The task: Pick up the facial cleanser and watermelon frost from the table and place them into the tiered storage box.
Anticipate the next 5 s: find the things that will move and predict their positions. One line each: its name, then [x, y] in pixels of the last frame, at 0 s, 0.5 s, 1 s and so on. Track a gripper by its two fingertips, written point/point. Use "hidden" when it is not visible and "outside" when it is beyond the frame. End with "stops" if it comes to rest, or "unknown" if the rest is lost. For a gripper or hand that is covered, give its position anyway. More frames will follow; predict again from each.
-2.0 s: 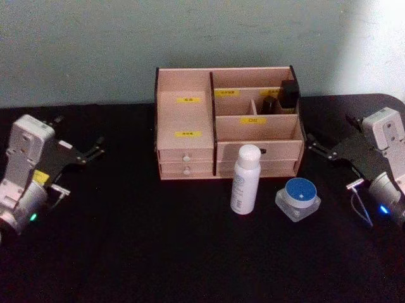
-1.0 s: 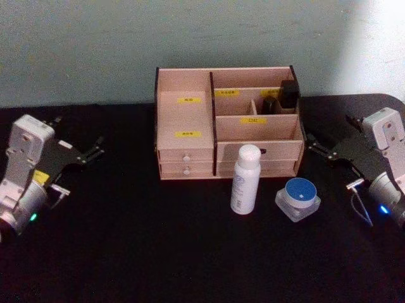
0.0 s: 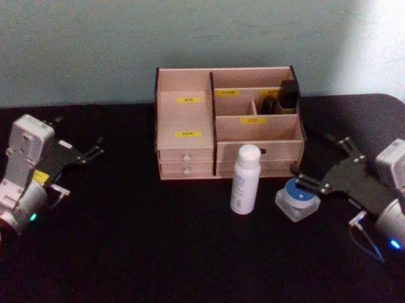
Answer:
white facial cleanser bottle: [246, 180] [246, 180] [246, 180] [246, 180] [246, 180] [246, 180] [246, 180] [246, 180] [247, 179] [250, 158] [252, 112]
robot's right gripper: [293, 167]/[326, 138] [265, 191]/[294, 160] [245, 192]/[271, 163] [235, 184]/[261, 156] [226, 181]/[250, 154] [226, 181]/[251, 154] [227, 181]/[251, 154] [231, 175]/[246, 159] [231, 175]/[246, 159] [234, 157]/[250, 141] [236, 102]/[254, 87]

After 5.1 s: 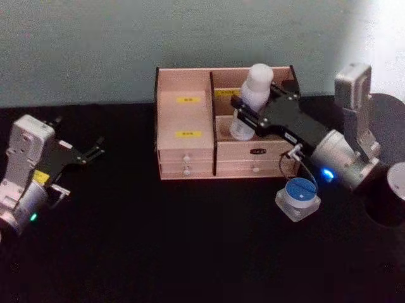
white facial cleanser bottle: [252, 102] [251, 78] [244, 76] [241, 81] [240, 89] [241, 91] [238, 94] [236, 97] stops
robot's right gripper: [236, 94]/[254, 80] [235, 71]/[255, 58] [229, 69]/[248, 57] [226, 74]/[245, 63] [227, 83]/[245, 72] [228, 83]/[246, 73] [224, 86]/[250, 71] [222, 87]/[253, 70] [242, 94]/[275, 72] [272, 142]/[303, 119] [288, 183]/[318, 163]

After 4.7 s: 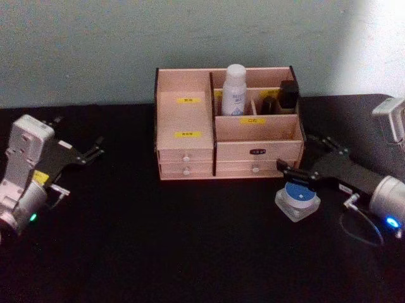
clear jar with blue lid: [298, 199] [298, 199] [298, 199] [298, 199] [298, 199] [297, 199] [296, 198] [277, 177] [253, 150] [225, 130] [197, 116]
robot's right gripper: [281, 163]/[311, 140] [289, 188]/[319, 169] [289, 197]/[318, 179] [287, 200]/[316, 182] [287, 200]/[316, 181] [291, 197]/[312, 184] [291, 197]/[312, 184] [279, 175]/[300, 161] [254, 146]/[274, 130] [216, 127]/[235, 111] [189, 113]/[207, 98]

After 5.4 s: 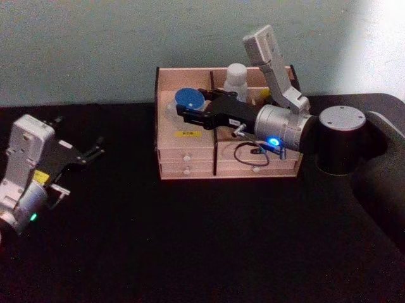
robot's right gripper: [180, 107]/[199, 92] [179, 107]/[198, 94] [180, 105]/[199, 92] [178, 107]/[200, 92] [179, 105]/[206, 86] [211, 119]/[238, 96] [290, 122]/[325, 105] [340, 130]/[380, 122] [335, 151]/[374, 144] stops

